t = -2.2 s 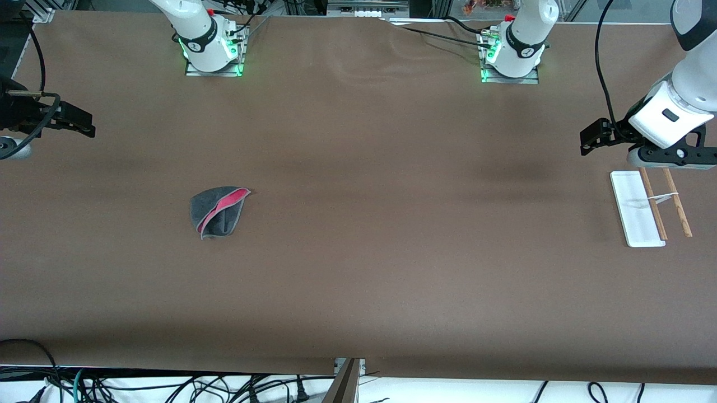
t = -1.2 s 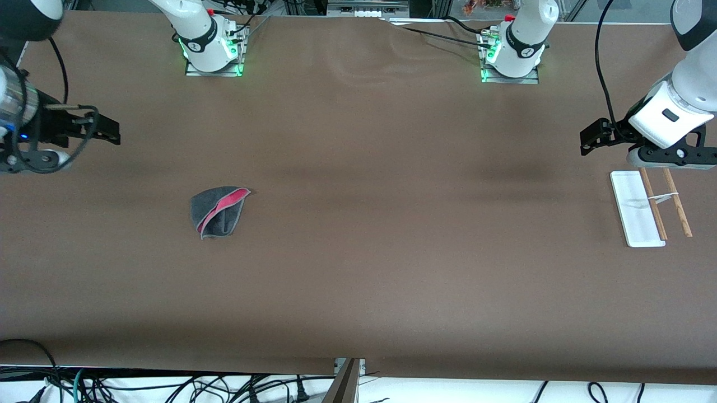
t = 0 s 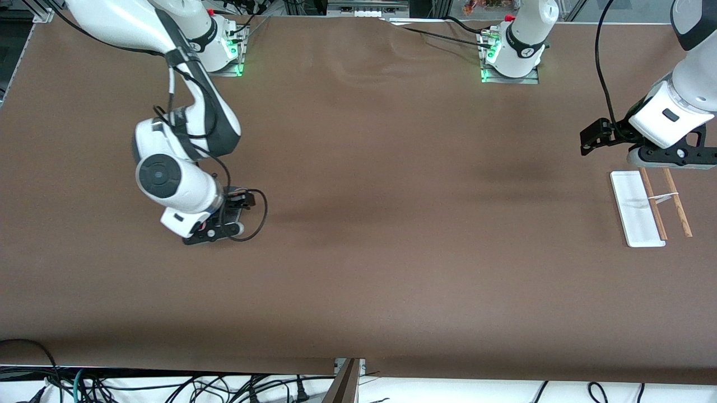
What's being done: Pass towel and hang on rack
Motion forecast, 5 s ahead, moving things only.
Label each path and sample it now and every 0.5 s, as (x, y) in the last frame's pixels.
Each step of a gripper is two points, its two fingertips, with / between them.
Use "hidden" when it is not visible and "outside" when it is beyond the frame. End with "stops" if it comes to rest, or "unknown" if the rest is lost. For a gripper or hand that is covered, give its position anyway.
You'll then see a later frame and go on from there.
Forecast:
grey and pink towel: hidden hidden (218, 210) (219, 212) (220, 214) (265, 209) (322, 196) (350, 179) (370, 166) (389, 173) (394, 176)
robot's left gripper: (583, 151)/(627, 153) (583, 150)/(627, 152) (583, 150)/(627, 152) (583, 150)/(627, 152) (583, 150)/(627, 152) (583, 150)/(626, 152) (577, 149)/(620, 151) (563, 146)/(602, 151) (537, 139)/(566, 158) (497, 144)/(507, 175) (448, 158)/(448, 195)
robot's right gripper: (211, 214)/(245, 207) (239, 201)/(268, 194) (236, 197)/(264, 189) (238, 195)/(254, 190) (240, 198)/(240, 197) (260, 194)/(261, 193) (309, 172)/(310, 172) (353, 149)/(354, 149) (373, 132)/(374, 132) (391, 140)/(391, 140) (402, 142)/(402, 142)

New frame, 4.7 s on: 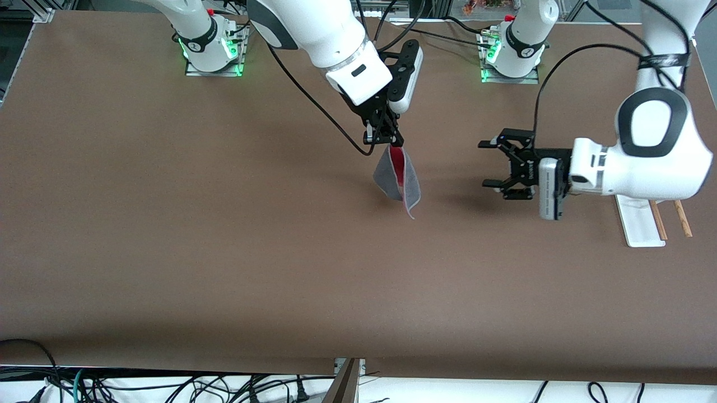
grey and pink towel: (397, 178) (393, 175) (392, 175) (390, 174) (389, 174) (391, 175) (392, 175) (391, 173) (395, 174) (444, 180) (522, 196)
robot's left gripper: (481, 145)/(485, 180) (430, 164)/(429, 201) (416, 178)/(415, 213) (408, 192)/(407, 228) (397, 186)/(395, 213) (403, 183)/(399, 211) (410, 181)/(404, 207) (405, 187)/(403, 193) (411, 190)/(410, 191) (453, 188)/(453, 189) (540, 182)/(540, 182)
robot's right gripper: (398, 145)/(398, 145) (402, 142)/(402, 141) (402, 142)/(402, 141) (402, 142)/(402, 141) (402, 142)/(402, 141) (402, 142)/(402, 141) (402, 142)/(402, 141) (402, 142)/(402, 141) (402, 143)/(404, 139) (396, 154)/(406, 124) (338, 174)/(360, 137)

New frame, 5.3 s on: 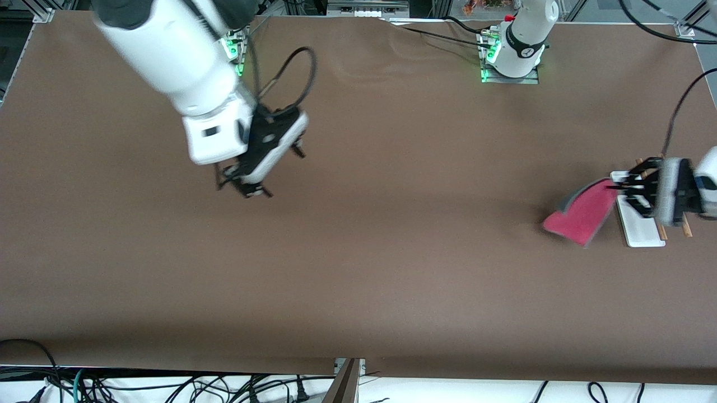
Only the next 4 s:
grey and pink towel: (583, 212) (673, 197) (672, 203) (668, 208) (664, 211) (659, 211) stops
robot's left gripper: (609, 185)/(609, 186) (712, 183)/(712, 183) outside outside outside (715, 190)/outside outside outside (665, 176)/(694, 205)
robot's right gripper: (267, 195)/(297, 159) (134, 212)/(177, 185) (45, 182)/(95, 167) (49, 150)/(97, 145) (51, 130)/(97, 133) (52, 124)/(97, 126) (53, 124)/(98, 121) (53, 126)/(98, 122) (54, 130)/(100, 126)

